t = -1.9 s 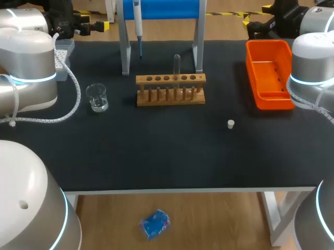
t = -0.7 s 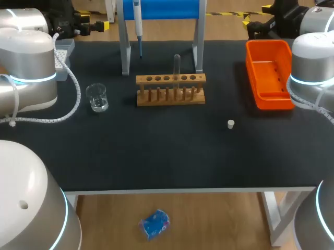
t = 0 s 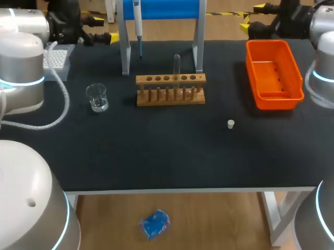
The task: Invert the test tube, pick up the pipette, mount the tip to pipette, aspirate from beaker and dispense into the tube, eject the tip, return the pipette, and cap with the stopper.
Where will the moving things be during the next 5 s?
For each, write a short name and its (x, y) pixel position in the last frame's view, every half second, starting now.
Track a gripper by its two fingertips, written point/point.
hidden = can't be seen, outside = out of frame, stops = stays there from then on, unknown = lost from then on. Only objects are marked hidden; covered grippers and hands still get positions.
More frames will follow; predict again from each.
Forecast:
robot's left gripper: (105, 23)/(118, 35) (105, 30)/(110, 45) (113, 40)/(118, 55) (116, 43)/(124, 60) (128, 49)/(135, 67) (134, 50)/(141, 68) stops
robot's right gripper: (238, 26)/(250, 10) (254, 33)/(259, 15) (244, 60)/(245, 41) (239, 70)/(239, 50) (222, 79)/(220, 57) (202, 79)/(200, 59) (187, 77)/(184, 59) (175, 74)/(171, 59) (171, 71)/(169, 64) (170, 70)/(169, 66) (171, 67)/(170, 63)

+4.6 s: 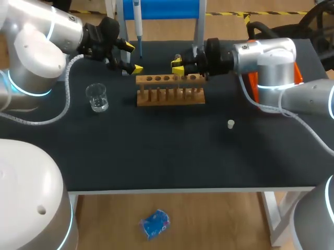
clear glass test tube: (177, 74) (176, 71) (176, 68) (175, 62) (184, 58) (192, 60) (195, 63) (198, 61) (199, 63) (199, 66) (195, 73)
robot's left gripper: (134, 50)/(141, 68) (134, 50)/(141, 68) (134, 50)/(141, 68) (134, 50)/(141, 68) (134, 50)/(141, 68) (139, 37)/(145, 63) (144, 40)/(148, 69) (148, 47)/(147, 75) (152, 52)/(149, 78) (159, 58)/(153, 81) (168, 76)/(164, 98)
robot's right gripper: (170, 70)/(170, 66) (171, 66)/(170, 63) (170, 63)/(169, 59) (169, 56)/(167, 51) (174, 46)/(173, 42) (190, 43)/(188, 42) (191, 42)/(188, 43) (191, 39)/(189, 42) (191, 41)/(190, 46) (189, 44)/(188, 49) (182, 57)/(181, 62)

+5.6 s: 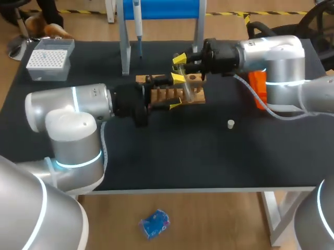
clear glass test tube: (184, 78) (178, 78) (177, 78) (175, 75) (171, 70) (168, 68) (168, 64) (171, 63) (175, 61) (178, 55) (178, 55)
robot's left gripper: (185, 82)/(181, 101) (189, 80)/(185, 97) (188, 86)/(187, 94) (189, 87)/(188, 92) (181, 72)/(181, 78) (177, 63)/(177, 70) (176, 56)/(177, 63) (181, 50)/(182, 56) (182, 43)/(183, 48) (186, 39)/(187, 43) (185, 39)/(186, 44)
robot's right gripper: (172, 62)/(171, 67) (165, 63)/(165, 68) (164, 64)/(164, 68) (165, 63)/(165, 70) (184, 47)/(183, 63) (195, 48)/(193, 52) (199, 63)/(198, 54) (205, 71)/(201, 57) (211, 79)/(207, 62) (212, 83)/(206, 66) (211, 83)/(206, 65)

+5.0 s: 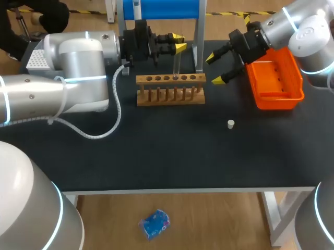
clear glass test tube: (178, 55) (177, 56) (176, 57) (176, 60) (176, 64) (175, 67) (175, 71) stops
robot's left gripper: (185, 39)/(186, 44) (184, 40)/(185, 45) (183, 41)/(184, 46) (183, 44)/(184, 48) (182, 49)/(183, 53) (181, 53)/(182, 57) (180, 58)/(182, 62) (178, 52)/(181, 61) (158, 42)/(166, 58) (139, 47)/(151, 61) (126, 43)/(140, 57)

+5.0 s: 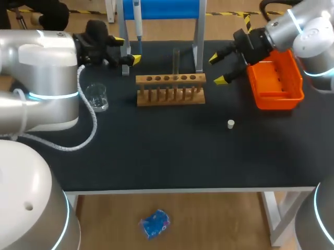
robot's left gripper: (126, 43)/(140, 57) (90, 39)/(107, 50) (88, 40)/(104, 51) (60, 39)/(77, 47) (46, 46)/(62, 52) (45, 46)/(62, 52) (34, 49)/(52, 56) (35, 48)/(52, 54) (33, 47)/(50, 56) (38, 51)/(47, 56) (37, 51)/(46, 55)
robot's right gripper: (213, 82)/(208, 65) (223, 91)/(219, 72) (225, 98)/(221, 78) (224, 126)/(216, 104) (225, 145)/(216, 123) stops

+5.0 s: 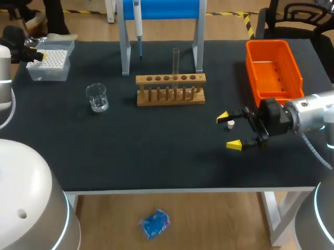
blue pipette tip: (45, 60) (45, 60) (45, 60) (45, 60) (45, 59) (44, 58) (43, 54) (43, 50) (68, 54) (92, 59) (95, 61)
robot's left gripper: (37, 51)/(46, 55) (40, 50)/(47, 54) (43, 51)/(47, 53) (43, 52)/(46, 54) (45, 52)/(46, 53) (44, 50)/(45, 51) (42, 46)/(43, 47) (42, 41)/(43, 42) (67, 41)/(67, 43) (95, 50)/(95, 52) (98, 52)/(98, 54)

